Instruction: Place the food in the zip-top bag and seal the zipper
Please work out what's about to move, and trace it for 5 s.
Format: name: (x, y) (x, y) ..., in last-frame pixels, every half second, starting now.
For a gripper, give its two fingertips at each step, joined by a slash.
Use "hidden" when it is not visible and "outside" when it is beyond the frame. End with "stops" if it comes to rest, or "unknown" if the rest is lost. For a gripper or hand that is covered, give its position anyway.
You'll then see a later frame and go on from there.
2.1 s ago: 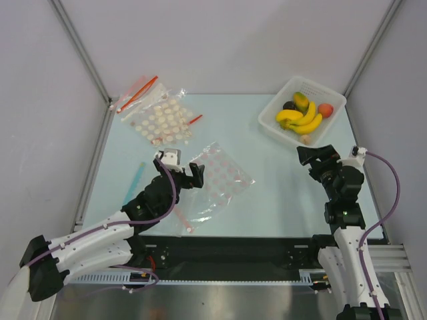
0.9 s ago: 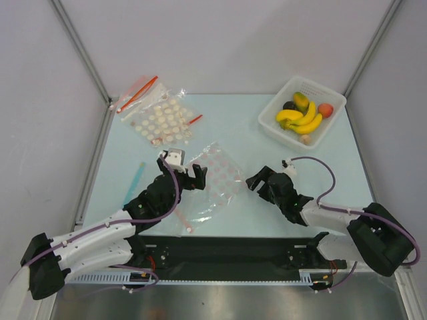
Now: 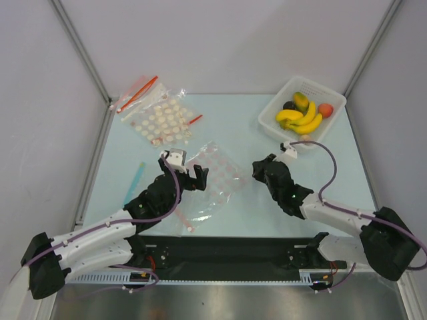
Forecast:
clear zip-top bag with pink dots: (207, 185) (207, 185) (207, 185) (205, 185) (213, 179) (234, 163) (238, 162) (238, 164) (241, 163) (238, 160) (225, 154)
robot's left gripper: (184, 163)/(207, 168) (186, 165)/(209, 170) (187, 165)/(209, 170) (187, 165)/(209, 170) (189, 165)/(211, 171) (208, 165)/(226, 179) (230, 178)/(245, 196) (237, 180)/(249, 197) (245, 190)/(245, 190) (243, 176)/(243, 176) (224, 158)/(224, 158)
robot's right gripper: (255, 163)/(255, 163) (250, 167)/(264, 174) (245, 175)/(259, 180) (244, 177)/(248, 178) (250, 164)/(250, 164) (273, 151)/(273, 151) (275, 153)/(275, 153) (275, 155)/(275, 155) (274, 151)/(286, 157) (273, 151)/(289, 156) (266, 157)/(281, 155)

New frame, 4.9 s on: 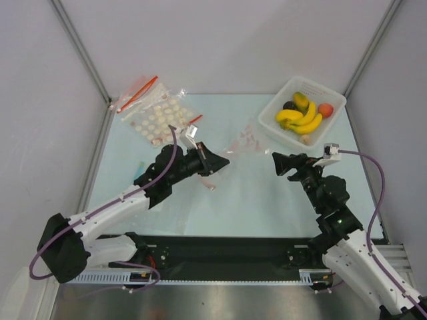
clear zip-top bag with pink dots: (233, 153) (214, 160) (200, 169) (192, 172) (191, 173) (191, 173) (191, 173) (194, 174) (200, 170) (207, 164) (214, 157)
robot's left gripper: (229, 161)/(229, 161) (212, 156)/(212, 156) (201, 161)/(201, 161) (195, 159)/(195, 159) (194, 159)/(194, 159) (193, 159)/(193, 159) (193, 159)/(193, 159) (196, 161)/(196, 161) (197, 161)/(200, 159) (194, 155)/(212, 153) (195, 156)/(217, 157)
robot's right gripper: (273, 153)/(289, 155) (234, 178)/(249, 167) (225, 189)/(236, 174) (219, 193)/(225, 183) (219, 190)/(224, 183) (218, 192)/(223, 184) (216, 193)/(221, 186) (219, 186)/(219, 185) (221, 183)/(221, 183) (239, 161)/(239, 161) (237, 167)/(237, 167)

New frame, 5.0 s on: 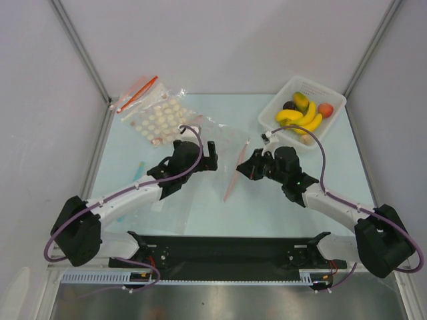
clear zip-top bag with pink dots: (214, 157) (222, 158) (226, 159) (224, 158) (223, 159) (217, 155) (213, 152) (215, 158) (214, 158) (212, 157) (208, 158)
robot's left gripper: (194, 155)/(216, 156) (208, 154)/(229, 164) (223, 165)/(242, 179) (223, 163)/(236, 172) (230, 166)/(230, 166) (206, 156)/(206, 156) (222, 164)/(222, 164) (220, 162)/(220, 162) (216, 161)/(216, 161) (207, 157)/(207, 157) (207, 159)/(207, 159)
robot's right gripper: (237, 167)/(237, 167) (243, 164)/(243, 164) (240, 166)/(240, 166) (238, 167)/(238, 167) (238, 167)/(238, 167) (243, 165)/(243, 165) (234, 171)/(240, 171) (236, 172)/(238, 172) (248, 168)/(248, 168) (249, 165)/(249, 165) (242, 164)/(254, 164)

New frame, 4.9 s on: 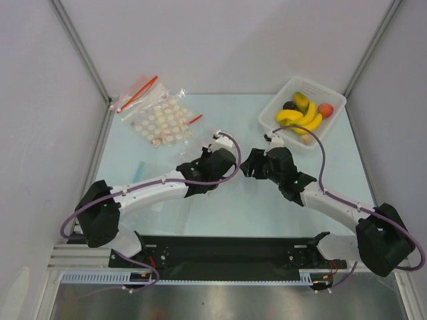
bunch of yellow bananas: (304, 121) (304, 121) (305, 120) (299, 129) (284, 145) (279, 147) (278, 140) (282, 130) (269, 134) (265, 146) (254, 156)
white plastic basket: (302, 112) (302, 112) (302, 112) (293, 122) (283, 135) stops
green-orange mango: (301, 101) (301, 101) (301, 101) (294, 109) (280, 123) (278, 125) (283, 122) stops
oblong yellow fruit: (289, 116) (289, 116) (288, 116) (282, 124) (270, 142) stops
dark purple fruit: (289, 106) (289, 106) (289, 106) (283, 114) (269, 132) (266, 133) hidden (271, 126) hidden (271, 126) (271, 126)
red-orange peach: (325, 110) (325, 110) (325, 110) (319, 119) (304, 133) hidden (300, 137) hidden hidden (300, 137) (300, 137)
small beige garlic bulb: (305, 139) hidden hidden hidden (289, 170) (289, 170) (289, 170) (289, 170) (289, 170) hidden hidden
robot's left gripper: (207, 159)/(207, 159) (207, 158)/(207, 158) (207, 157)/(207, 157) (207, 156)/(207, 156) (208, 156)/(208, 156) (207, 156)/(207, 156) (207, 156)/(207, 156) (207, 156)/(207, 156) (207, 156)/(207, 156) (206, 151)/(206, 151) (211, 150)/(211, 150)
robot's right gripper: (241, 166)/(253, 166) (270, 145)/(284, 149) (283, 119)/(295, 127) (272, 135)/(283, 141) (272, 152)/(290, 161) (270, 145)/(287, 158) (267, 149)/(281, 161) (283, 147)/(286, 150) (274, 151)/(277, 152) (274, 162)/(277, 162) (266, 172)/(269, 172)

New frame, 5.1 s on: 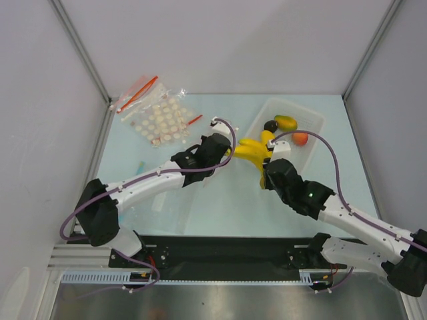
clear zip-top bag with pink dots: (206, 151) (207, 153) (208, 159) (213, 166) (216, 170) (214, 172) (209, 171) (206, 173) (205, 179) stops
bunch of yellow bananas: (252, 157) (249, 154) (241, 159) (228, 171) (224, 176) (220, 178) (213, 180) (210, 182) (209, 189) stops
robot's left gripper: (212, 150)/(212, 150) (217, 154)/(217, 154) (220, 156)/(220, 156) (226, 162)/(226, 162) (235, 173)/(235, 173) (228, 171)/(228, 171) (216, 161)/(216, 161) (212, 159)/(212, 159) (220, 166)/(220, 166) stops
robot's right gripper: (265, 172)/(268, 172) (261, 172)/(265, 171) (253, 173)/(256, 172) (239, 181)/(242, 179) (233, 185)/(237, 181) (231, 186)/(242, 177) (224, 199)/(236, 187) (225, 204)/(229, 199) (230, 193)/(230, 193) (225, 199)/(231, 193) (220, 204)/(228, 195)

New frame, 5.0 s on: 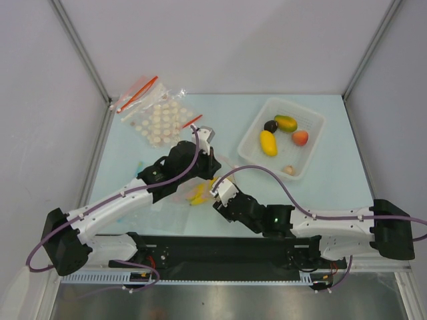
clear zip-top bag with pink dots: (204, 181) (201, 187) (205, 187) (205, 183) (204, 178) (204, 175) (211, 182) (222, 188) (223, 189) (217, 168) (216, 160)
bunch of yellow bananas: (207, 191) (203, 194) (211, 184) (214, 181) (216, 182) (220, 178) (218, 181) (216, 187) (218, 202) (212, 186) (213, 171)
robot's left gripper: (220, 165)/(220, 165) (223, 168)/(223, 168) (230, 176)/(230, 176) (237, 181)/(237, 181) (240, 182)/(240, 182) (237, 177)/(237, 177) (250, 182)/(250, 182) (255, 180)/(255, 180) (230, 160)/(230, 160) (204, 133)/(204, 133) (213, 147)/(213, 147)
robot's right gripper: (220, 204)/(228, 195) (230, 193)/(230, 193) (240, 186)/(240, 186) (241, 183)/(241, 183) (240, 183)/(240, 183) (244, 180)/(244, 180) (244, 182)/(244, 182) (241, 182)/(247, 179) (236, 182)/(246, 176) (217, 155)/(225, 150) (227, 159)/(237, 154)

